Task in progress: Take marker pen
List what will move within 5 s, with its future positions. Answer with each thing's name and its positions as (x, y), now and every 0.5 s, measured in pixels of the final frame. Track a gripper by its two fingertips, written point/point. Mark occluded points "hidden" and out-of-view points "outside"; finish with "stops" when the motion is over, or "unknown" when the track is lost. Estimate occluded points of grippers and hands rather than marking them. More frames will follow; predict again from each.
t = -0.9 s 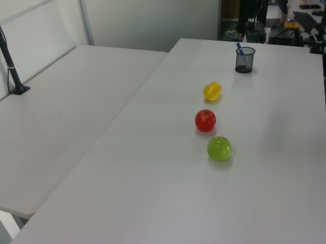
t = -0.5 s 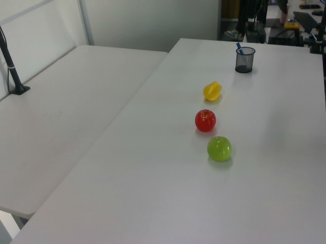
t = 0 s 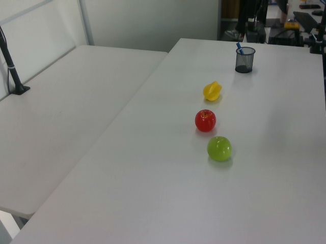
gripper: (258, 21)/(250, 28) (259, 21)/(250, 28) (251, 18)/(241, 25) (242, 23)/(230, 28) (241, 30)/(228, 33) (249, 32)/(238, 36) (246, 43)/(235, 48) (241, 45)/(233, 48) (239, 44)/(234, 46) (238, 43)/(233, 45) (237, 48)/(232, 50)

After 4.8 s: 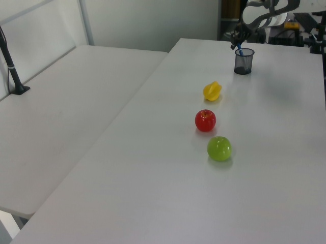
blue and white marker pen: (242, 56) (242, 57) (242, 51) (242, 39) (245, 38) (248, 49) (248, 60) (245, 73) (242, 88) (237, 102) (232, 114)
gripper: (237, 46)/(232, 48) (236, 48)/(234, 49) (236, 41)/(234, 42) (236, 24)/(234, 24) (234, 27)/(232, 28) (238, 39)/(236, 40) (230, 54)/(228, 55) (228, 68)/(226, 69) (225, 82)/(224, 83) (218, 102)/(217, 104) (216, 107)/(215, 110)

